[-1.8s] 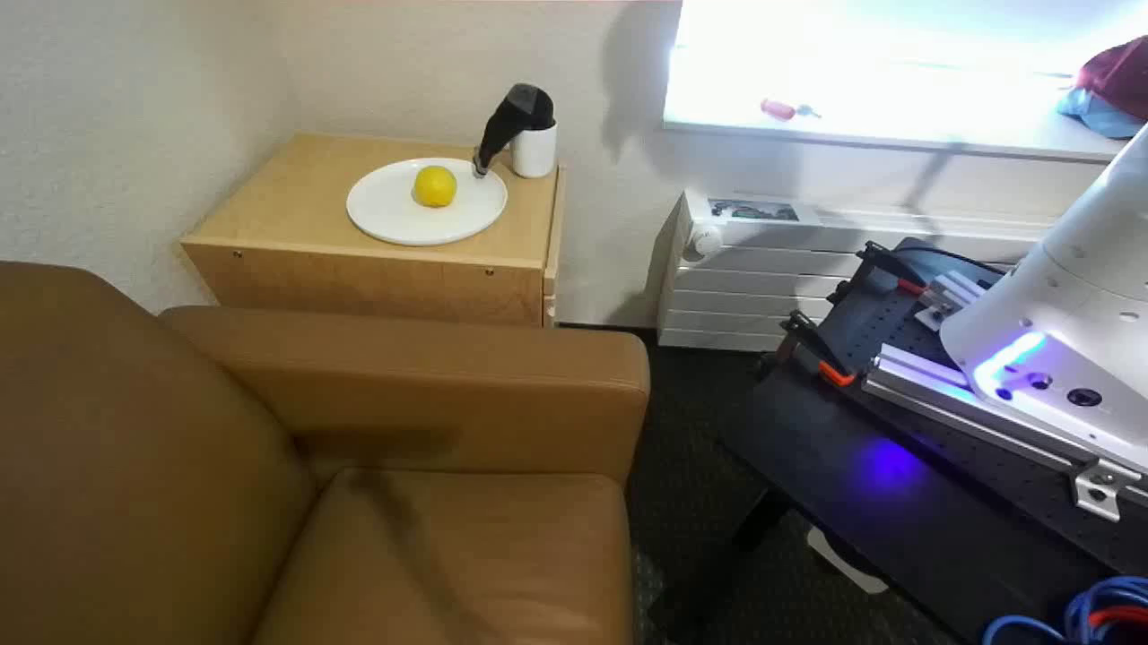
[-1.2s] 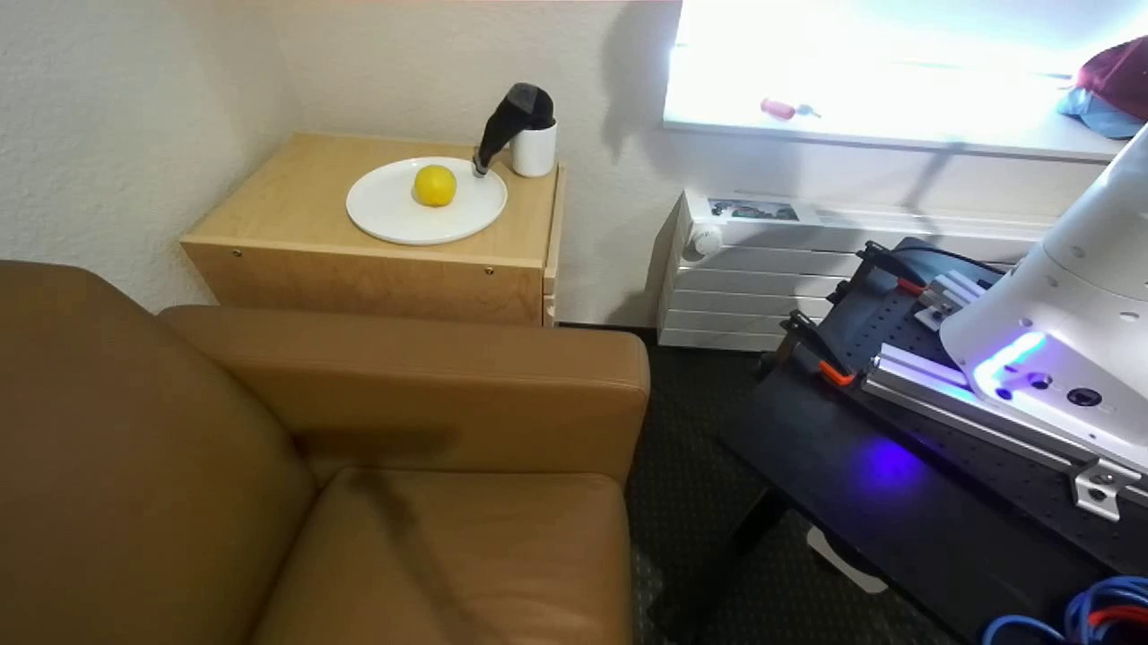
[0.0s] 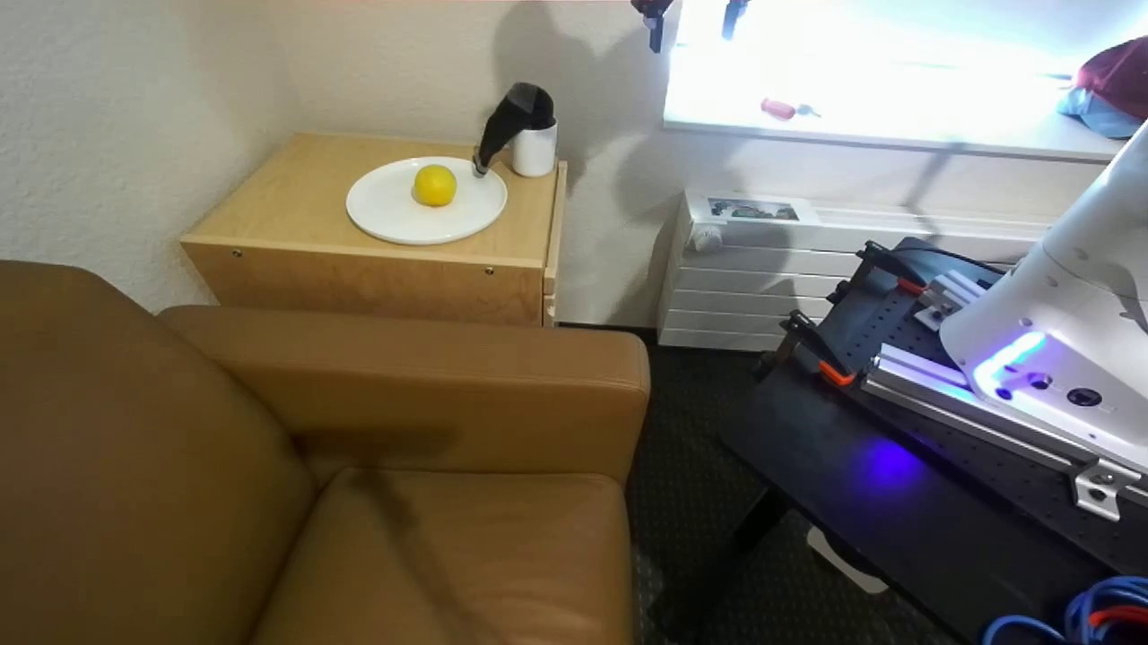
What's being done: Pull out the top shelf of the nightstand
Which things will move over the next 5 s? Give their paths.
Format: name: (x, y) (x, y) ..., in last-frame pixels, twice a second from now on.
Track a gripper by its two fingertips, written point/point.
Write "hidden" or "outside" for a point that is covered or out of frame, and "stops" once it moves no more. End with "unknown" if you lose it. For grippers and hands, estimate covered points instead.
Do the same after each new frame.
gripper: (720, 39)/(657, 48) (715, 54)/(651, 63) (646, 144)/(589, 131) (644, 156)/(589, 145) (641, 181)/(588, 173) (629, 206)/(577, 198) (615, 214)/(565, 207) (600, 233)/(553, 229) (600, 236)/(552, 229) (598, 243)/(552, 230) (602, 245)/(557, 233)

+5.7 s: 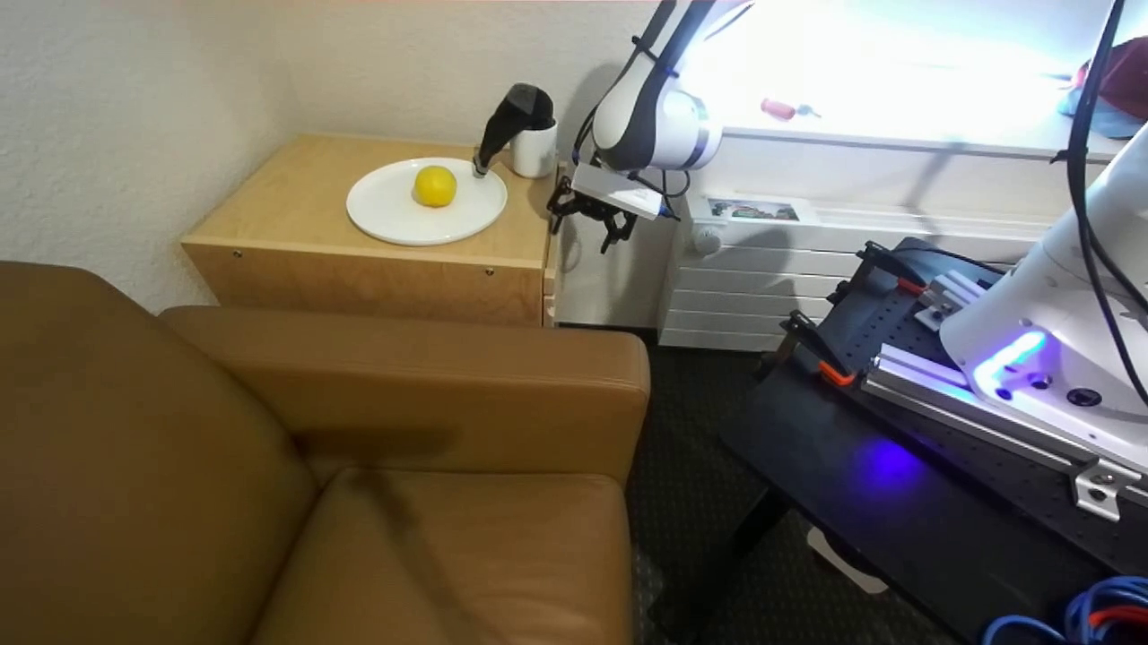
light wooden drawer: (556, 226) (559, 227) (571, 229) (586, 230) (592, 231) (596, 231) (596, 231) (597, 231) (602, 232) (607, 233) (619, 233)
gripper: (600, 250)/(557, 234) (602, 250)/(559, 234) (631, 243)/(587, 234) (669, 243)/(623, 236) (680, 247)/(634, 237) (675, 232)/(630, 220) (666, 224)/(620, 211) (663, 239)/(617, 227) (666, 248)/(621, 237) (691, 249)/(645, 239) (716, 249)/(669, 241)

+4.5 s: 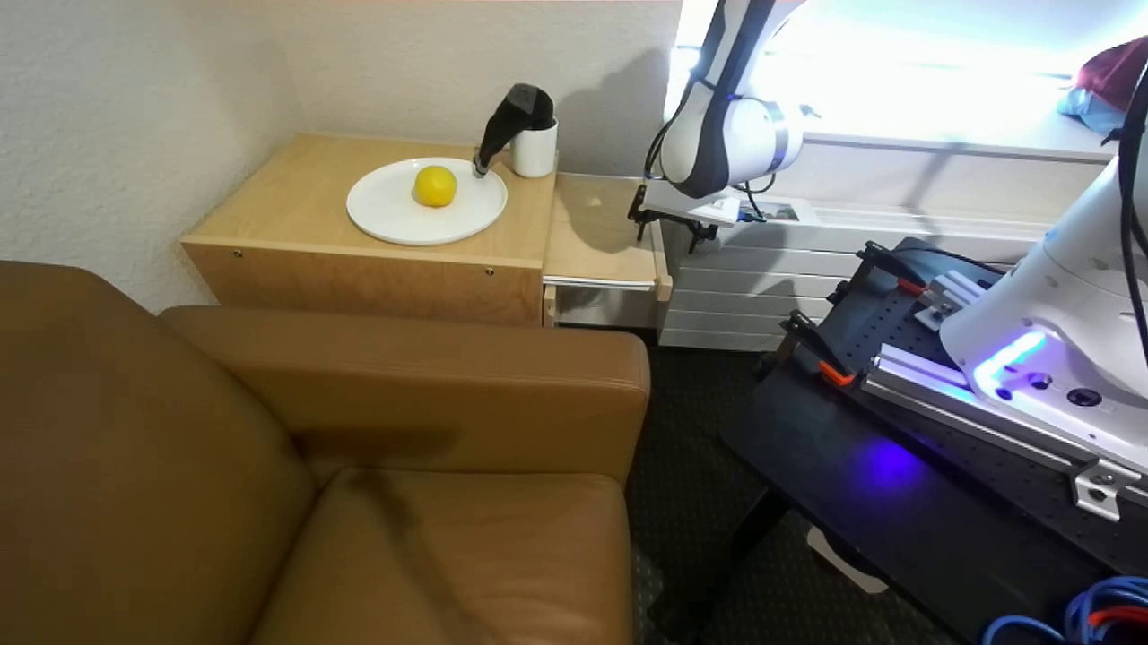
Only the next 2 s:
light wooden drawer: (606, 233) (619, 233) (620, 233) (623, 234) (631, 235)
gripper: (688, 249)/(642, 238) (716, 249)/(669, 241) (716, 250)/(669, 241) (722, 251)/(675, 241) (740, 246)/(692, 240)

